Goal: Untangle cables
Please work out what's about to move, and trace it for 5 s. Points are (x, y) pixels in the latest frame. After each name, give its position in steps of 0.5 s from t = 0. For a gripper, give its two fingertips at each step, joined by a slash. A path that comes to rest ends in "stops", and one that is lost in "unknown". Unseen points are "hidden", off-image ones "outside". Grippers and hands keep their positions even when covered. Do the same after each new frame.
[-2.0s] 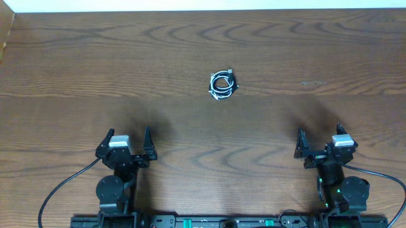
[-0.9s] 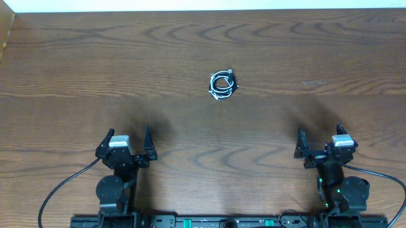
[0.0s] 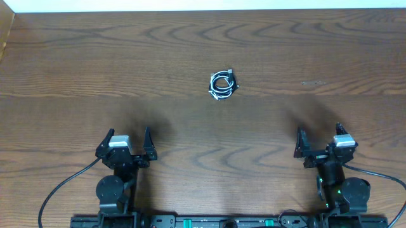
robot's left gripper: (114, 129)/(147, 127) (114, 129)/(147, 127) (123, 124)/(156, 128) (124, 116)/(160, 128) (124, 119)/(161, 131) (149, 112)/(177, 114) (156, 104)/(184, 97) (169, 111)/(194, 101) (172, 118)/(197, 109) stops
robot's right gripper: (298, 128)/(332, 124) (278, 144)/(292, 130) (282, 149)/(299, 126) (292, 148)/(321, 123) (284, 117)/(313, 106) (250, 111)/(273, 110) (238, 95)/(266, 97) (217, 90)/(241, 94) (226, 85)/(240, 89) (230, 84)/(239, 87) (232, 83)/(234, 84)

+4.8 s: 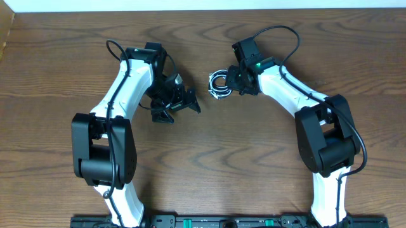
thick black USB cable: (223, 84) (221, 85) (230, 93) (237, 96) (238, 81) (246, 101) (248, 106) (248, 106) (248, 106) (248, 106) (243, 106)
white USB cable: (220, 84) (219, 85) (227, 102) (235, 109) (239, 86) (248, 101) (250, 105) stops
thin black cable: (223, 85) (222, 86) (230, 96) (237, 100) (238, 87) (247, 103) (249, 108) (249, 108) (249, 108) (249, 108) (246, 108)
robot's left gripper: (174, 120)/(199, 111) (174, 120)/(199, 111) (178, 118)/(203, 110) (197, 120)/(222, 113) (206, 126)/(231, 121) (211, 124)/(234, 109) (203, 124)/(227, 111) (213, 122)/(239, 112) (216, 111)/(234, 100) (228, 112)/(242, 110) (232, 111)/(233, 111)
robot's right gripper: (230, 83)/(236, 84) (231, 84)/(233, 85) (225, 81)/(225, 81) (225, 74)/(225, 74) (243, 56)/(243, 56) (267, 67)/(267, 67) (265, 74)/(284, 83) (263, 82)/(288, 91) (254, 87)/(284, 95) (254, 90)/(285, 97) (255, 92)/(285, 99)

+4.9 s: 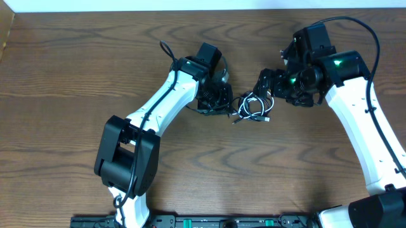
thick black USB cable: (247, 106) (222, 107) (222, 106) (227, 104) (230, 102) (225, 101) (210, 100) (198, 105) (187, 108) (176, 108) (165, 109)
white USB cable: (250, 105) (226, 108) (227, 107) (231, 104) (234, 104) (241, 105) (234, 98) (241, 91) (253, 88) (264, 87) (275, 86)
thin black cable: (249, 108) (223, 111) (223, 110) (228, 108) (233, 106) (242, 105) (235, 99) (235, 95) (235, 94) (232, 93) (229, 91)
robot's left gripper: (231, 111)/(232, 111) (244, 83)/(245, 83) (244, 67)/(245, 67) (243, 65)/(244, 64) (243, 64)/(243, 63) (183, 86)/(184, 85) (160, 95)/(161, 94) (137, 105)/(138, 104) (133, 105)/(134, 104) (122, 109)/(123, 108) (107, 112)/(108, 111)
robot's right gripper: (255, 91)/(285, 98) (259, 87)/(290, 95) (232, 91)/(255, 97) (226, 91)/(251, 98) (237, 94)/(238, 94) (244, 100)/(244, 100) (236, 86)/(236, 86) (266, 84)/(266, 84) (268, 63)/(268, 63) (323, 10)/(323, 10) (347, 50)/(347, 50)

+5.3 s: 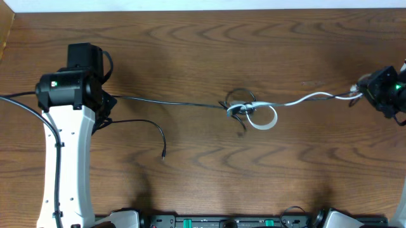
thick black USB cable: (190, 111) (173, 113) (179, 98) (190, 73) (172, 85) (169, 81) (179, 80) (189, 75) (183, 77) (185, 79) (217, 89)
white USB cable: (279, 108) (205, 120) (191, 114) (200, 97) (175, 146) (159, 126) (174, 123) (184, 116) (203, 120) (228, 102) (258, 95)
thin black cable: (239, 109) (199, 111) (190, 114) (195, 120) (160, 133) (163, 116) (180, 117) (187, 116) (217, 123) (230, 102) (260, 99)
robot's left gripper: (92, 116)/(93, 115) (140, 89)/(141, 89) (194, 42)/(194, 41) outside outside outside outside outside outside (119, 44)/(119, 43) (103, 90)/(110, 72)
robot's right gripper: (362, 85)/(362, 85) (335, 77)/(355, 98) (277, 88)/(305, 96) (253, 86)/(279, 92) (214, 89)/(234, 92) (172, 107)/(193, 104) (162, 100)/(181, 96) (182, 113)/(182, 113) (204, 119)/(204, 119) (230, 105)/(230, 105) (264, 99)/(264, 99)

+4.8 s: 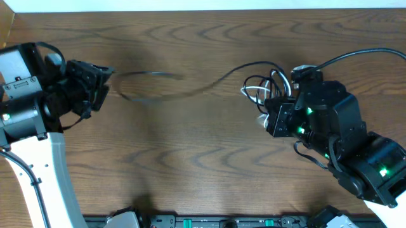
thick black USB cable: (213, 85) (227, 95) (208, 114) (193, 125) (184, 128) (177, 126) (175, 125) (175, 126) (174, 126) (173, 125) (170, 125)
white USB cable: (268, 94) (237, 96) (215, 122) (203, 130) (202, 128) (192, 123) (190, 124) (188, 125) (187, 125) (191, 125) (194, 125)
thin black cable: (268, 98) (244, 101) (220, 104) (219, 134) (224, 142) (211, 136) (212, 143) (209, 144) (208, 142) (209, 143) (198, 140)
robot's left gripper: (106, 84)/(111, 68) (109, 101)/(121, 81) (136, 98)/(141, 74) (159, 99)/(159, 72) (175, 105)/(176, 79) (178, 106)/(179, 80) (175, 98)/(176, 73) (174, 98)/(174, 73) (174, 92)/(173, 79) (172, 86)/(172, 84) (163, 85)/(163, 84)
robot's right gripper: (268, 101)/(268, 102) (239, 97)/(239, 97) (222, 124)/(222, 124) (214, 130)/(214, 130) (212, 127)/(212, 127) (197, 118)/(197, 118) (196, 124)/(196, 124) (195, 126)/(195, 126) (193, 127)/(193, 127) (194, 127)/(194, 127) (222, 128)/(226, 125)

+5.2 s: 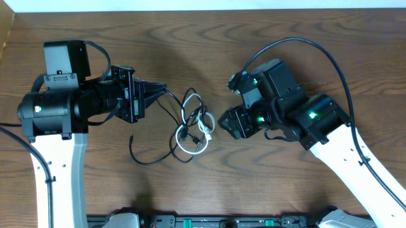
thick black USB cable: (169, 125) (168, 127) (169, 128) (169, 128) (169, 128) (169, 128) (169, 128) (173, 126) (178, 121) (164, 122) (143, 130)
white USB cable: (194, 126) (195, 131) (196, 133) (196, 132) (194, 131) (194, 131) (193, 133) (217, 141) (259, 137) (291, 132) (311, 143)
thin black cable: (190, 137) (191, 142) (192, 143) (193, 143) (191, 144) (191, 144) (191, 146) (210, 145) (260, 145) (303, 143) (314, 138)
robot's left gripper: (164, 85)/(164, 84) (169, 86)/(169, 84) (169, 86)/(169, 84) (166, 85)/(166, 83) (165, 85)/(165, 84) (165, 86)/(165, 84) (166, 86)/(166, 84) (166, 87)/(166, 86) (160, 85)/(160, 83) (139, 81)/(139, 79) (135, 78)/(135, 77)
robot's right gripper: (220, 123)/(235, 114) (197, 111)/(219, 102) (201, 126)/(201, 126) (242, 127)/(242, 127) (209, 110)/(227, 108) (189, 104)/(206, 105) (177, 107)/(194, 110) (185, 116)/(185, 116) (261, 118)/(261, 118) (298, 112)/(298, 112) (300, 101)/(313, 107)

